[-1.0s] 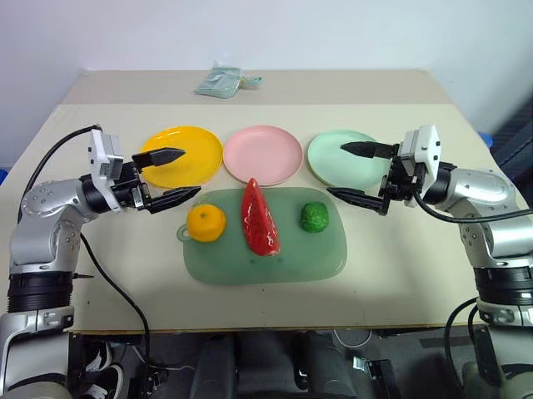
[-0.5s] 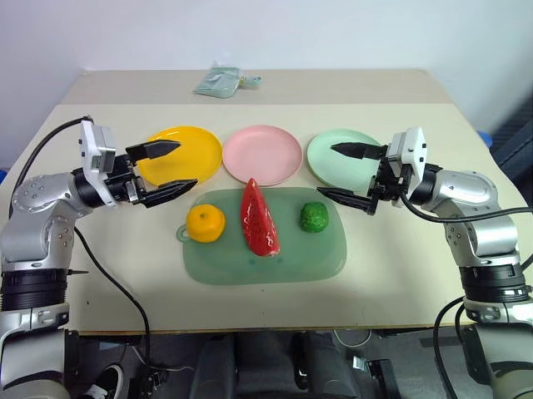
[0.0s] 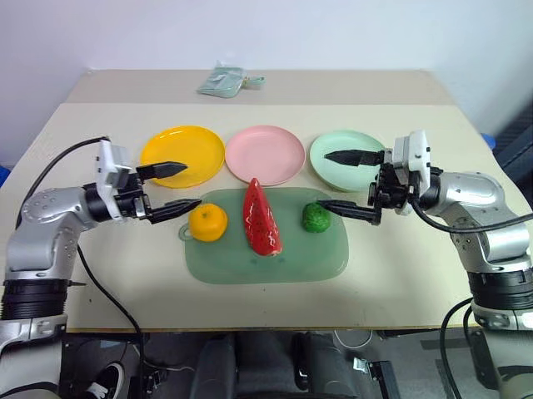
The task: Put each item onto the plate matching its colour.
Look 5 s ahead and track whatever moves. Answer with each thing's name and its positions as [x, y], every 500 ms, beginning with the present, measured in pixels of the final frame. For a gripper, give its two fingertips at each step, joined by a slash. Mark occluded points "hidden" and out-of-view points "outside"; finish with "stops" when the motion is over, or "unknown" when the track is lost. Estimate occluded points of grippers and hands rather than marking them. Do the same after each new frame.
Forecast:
orange: [207, 223] [207, 223] [206, 202] [193, 168] [186, 155] stops
left gripper: [188, 166]/[202, 200] [201, 192]/[213, 225] [203, 182]/[221, 211] [188, 152]/[209, 165] [178, 131]/[200, 132] [187, 105]/[217, 125] [217, 153]/[246, 171] [232, 159]/[264, 172] [234, 169]/[269, 178] [238, 183]/[272, 190] [245, 195]/[274, 203]
right gripper: [324, 155]/[316, 202] [319, 165]/[312, 211] [325, 161]/[316, 207] [326, 146]/[311, 188] [325, 132]/[305, 170] [324, 135]/[304, 170] stops

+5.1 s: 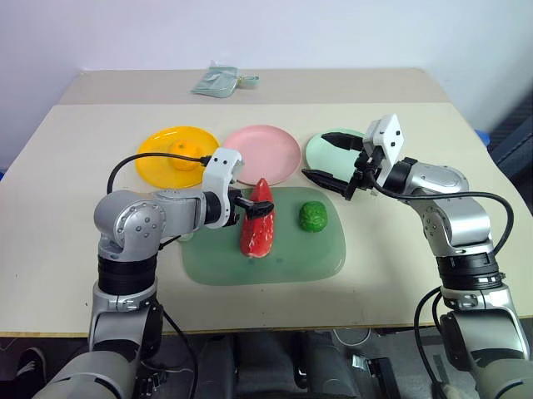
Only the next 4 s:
red watermelon slice: [258, 220] [261, 221] [258, 213] [264, 148] [262, 147] [261, 148] [263, 146] [260, 145] [258, 145]
bumpy green lime: [314, 217] [314, 217] [314, 217] [314, 217] [313, 217] [310, 217] [313, 211] [320, 188] [342, 158]
left gripper: [247, 197]/[274, 206] [255, 203]/[282, 217] [257, 196]/[269, 204] [261, 134]/[272, 140] [257, 132]/[270, 142] [242, 135]/[261, 165] [227, 194]/[234, 238] [228, 183]/[240, 227] [232, 169]/[248, 209]
right gripper: [321, 136]/[301, 170] [319, 137]/[300, 172] [321, 137]/[301, 172] [319, 127]/[296, 159] [319, 138]/[298, 170] [310, 174]/[297, 207] [309, 191]/[298, 222] [324, 174]/[307, 194] [346, 147]/[325, 153]

